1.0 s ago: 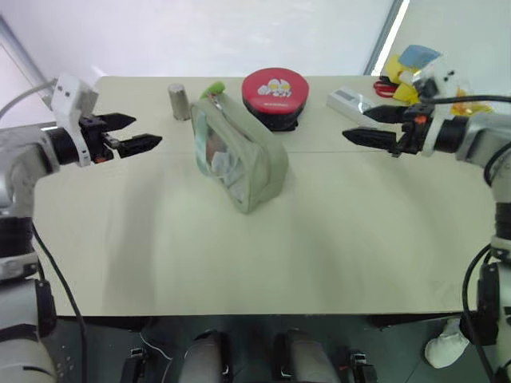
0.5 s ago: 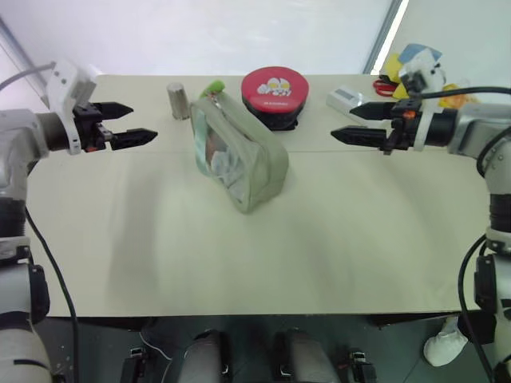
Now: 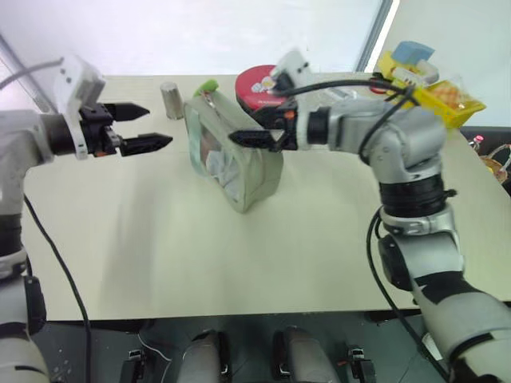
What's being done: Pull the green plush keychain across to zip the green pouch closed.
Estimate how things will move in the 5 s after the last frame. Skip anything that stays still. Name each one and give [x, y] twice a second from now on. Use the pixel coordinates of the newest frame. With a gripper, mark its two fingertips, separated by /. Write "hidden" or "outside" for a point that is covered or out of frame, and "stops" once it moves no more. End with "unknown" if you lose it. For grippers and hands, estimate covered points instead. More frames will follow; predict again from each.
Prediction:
green zippered pouch: [234, 152] [232, 152] [237, 151] [251, 153] [252, 153] [260, 154] [259, 165] [259, 177] stops
green plush keychain: [206, 89] [202, 89] [190, 106] [192, 122] [193, 123] [200, 124] [198, 135] [194, 149] [195, 148] [195, 146] [199, 142]
left gripper: [150, 112]/[173, 139] [152, 124]/[176, 150] [152, 119]/[178, 146] [156, 119]/[181, 145] [158, 120]/[184, 146] [158, 121]/[184, 146] [157, 121]/[183, 146] [156, 123]/[182, 146] [149, 126]/[175, 148] [167, 130]/[189, 150] [185, 130]/[202, 147]
right gripper: [249, 115]/[228, 136] [236, 148]/[224, 171] [265, 146]/[261, 156] [283, 128]/[281, 147] [264, 115]/[262, 143] [268, 126]/[265, 142] [266, 144]/[262, 154] [274, 154]/[271, 173] [310, 143]/[306, 169] [309, 158]/[305, 166] [306, 160]/[302, 168]

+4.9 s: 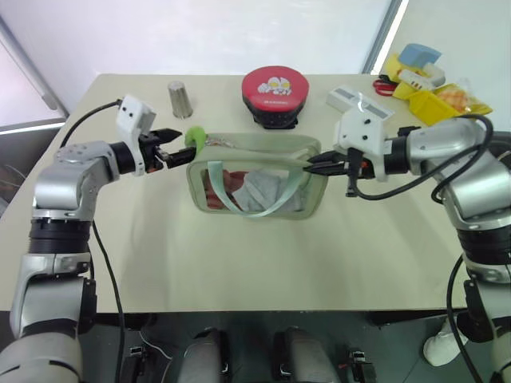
green plush keychain: [196, 142] [213, 140] [229, 137] [238, 135] [238, 136] [239, 136] [245, 135] [257, 129] [294, 105] [356, 132] [328, 191]
left gripper: [183, 133]/[200, 149] [196, 119]/[213, 139] [209, 104]/[227, 129] [180, 95]/[197, 126] [186, 136]/[198, 153] [191, 160]/[199, 167] [193, 160]/[202, 167] [195, 160]/[203, 167] [194, 160]/[203, 166] [199, 158]/[208, 165] [200, 160]/[209, 167]
right gripper: [307, 160]/[303, 168] [304, 159]/[300, 167] [302, 157]/[298, 165] [299, 153]/[294, 161] [298, 154]/[293, 162] [292, 150]/[288, 159] [268, 129]/[260, 142] [261, 114]/[253, 128] [299, 96]/[294, 104] [363, 125]/[359, 132] [326, 184]/[323, 189]

